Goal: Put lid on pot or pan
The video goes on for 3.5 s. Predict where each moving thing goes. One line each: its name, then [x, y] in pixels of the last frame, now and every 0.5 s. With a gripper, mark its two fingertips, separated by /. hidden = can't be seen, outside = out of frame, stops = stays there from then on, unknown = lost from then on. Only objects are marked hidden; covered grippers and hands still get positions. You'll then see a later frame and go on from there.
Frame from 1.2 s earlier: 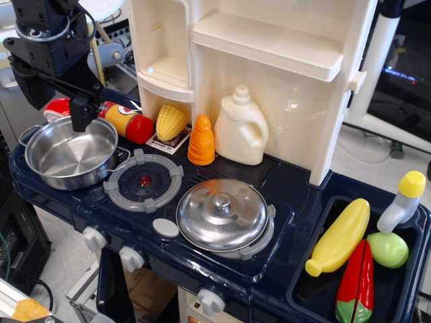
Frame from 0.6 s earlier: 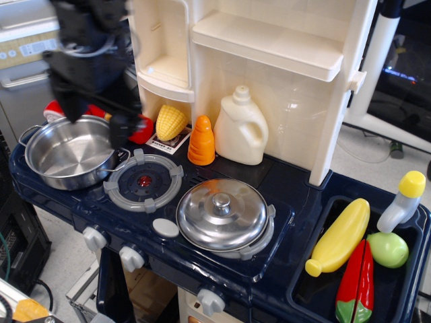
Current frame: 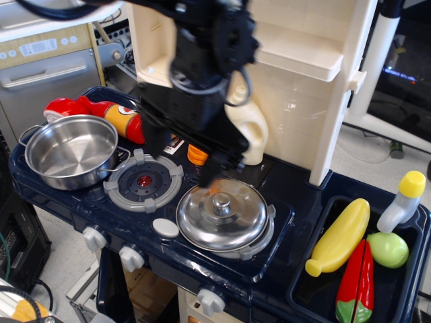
steel pot lid: [222, 215] [222, 215] [220, 212] [205, 201] [158, 167] [104, 138] [71, 133] [70, 146]
black robot gripper: [154, 158]/[203, 187] [184, 176]/[231, 202] [201, 192]/[237, 212] [194, 187]/[219, 203] [147, 151]/[166, 164] [93, 124]/[110, 136] [59, 121]/[73, 131] [61, 129]/[73, 137]

